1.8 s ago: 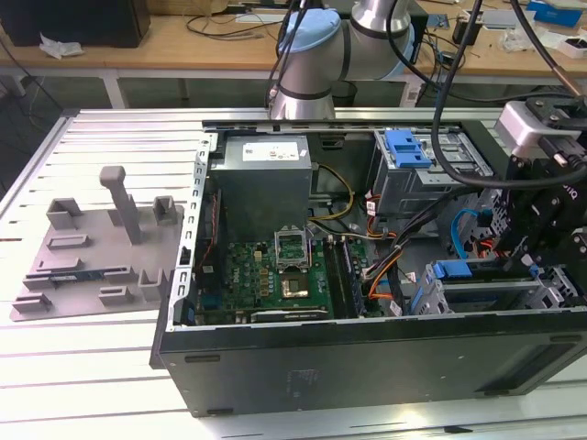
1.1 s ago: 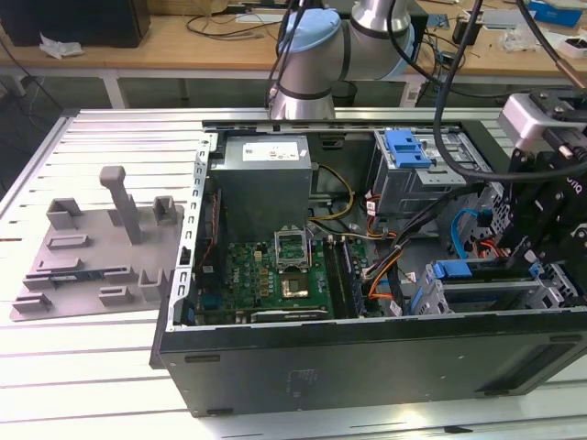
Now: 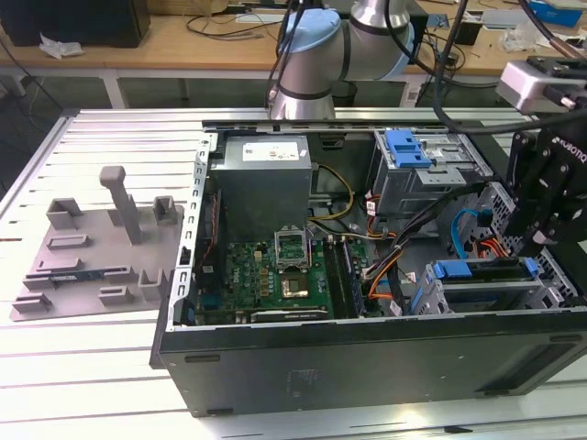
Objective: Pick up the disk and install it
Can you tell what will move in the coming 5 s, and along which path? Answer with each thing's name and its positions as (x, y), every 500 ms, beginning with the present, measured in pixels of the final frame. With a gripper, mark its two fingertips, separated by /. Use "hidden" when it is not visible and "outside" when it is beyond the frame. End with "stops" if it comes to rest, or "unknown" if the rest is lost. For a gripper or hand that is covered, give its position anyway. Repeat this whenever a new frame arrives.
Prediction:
gripper: (512, 233)/(525, 251) (514, 235)/(528, 252) (514, 235)/(528, 252) (514, 235)/(528, 252) (514, 235)/(528, 252) (515, 236)/(529, 253) (511, 228)/(524, 244) (507, 220)/(521, 233) (506, 213)/(520, 225) (505, 210)/(519, 221) (496, 208)/(510, 219)

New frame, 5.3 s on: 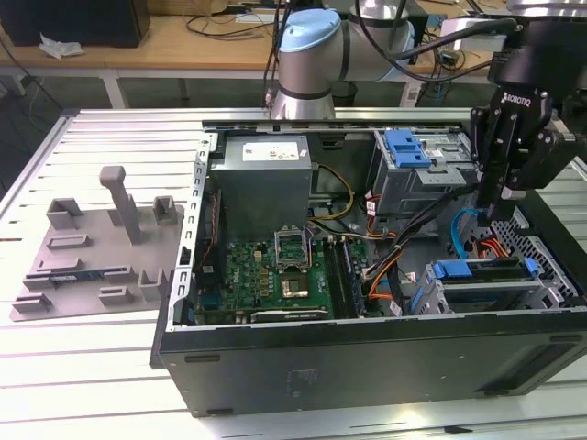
gripper: (485, 206)/(499, 217) (483, 208)/(495, 220) (484, 212)/(497, 224) (483, 213)/(496, 225) (486, 216)/(492, 222) (488, 218)/(491, 221) (488, 218)/(491, 221) (488, 219)/(491, 221) (489, 218)/(491, 221) (490, 219)/(493, 222) (492, 221)/(495, 225)

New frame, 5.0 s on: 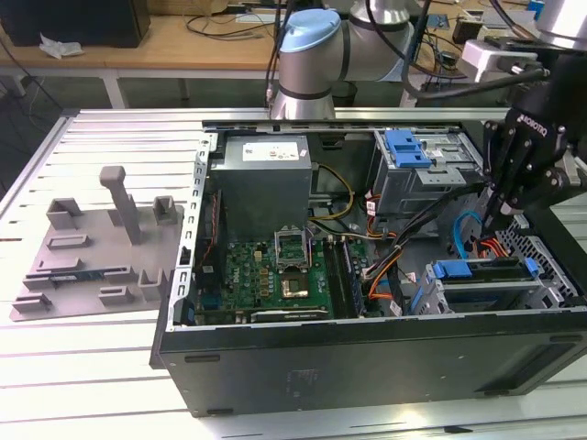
gripper: (492, 221)/(495, 225) (497, 229)/(500, 233) (500, 234)/(502, 238) (502, 240)/(505, 244) (501, 241)/(504, 245) (500, 243)/(503, 247) (499, 244)/(502, 248) stops

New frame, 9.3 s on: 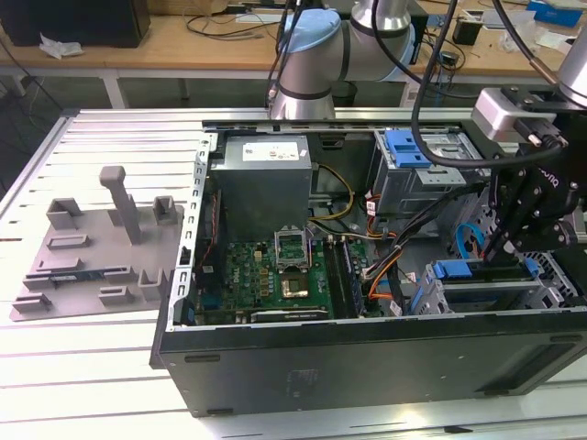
gripper: (495, 252)/(497, 257) (494, 253)/(497, 257) (493, 254)/(496, 258) (492, 255)/(495, 260) (491, 256)/(494, 260) (491, 256)/(493, 261) (488, 248)/(498, 267) (494, 239)/(505, 257) (506, 221)/(519, 240) (507, 218)/(519, 236) (504, 224)/(510, 232)

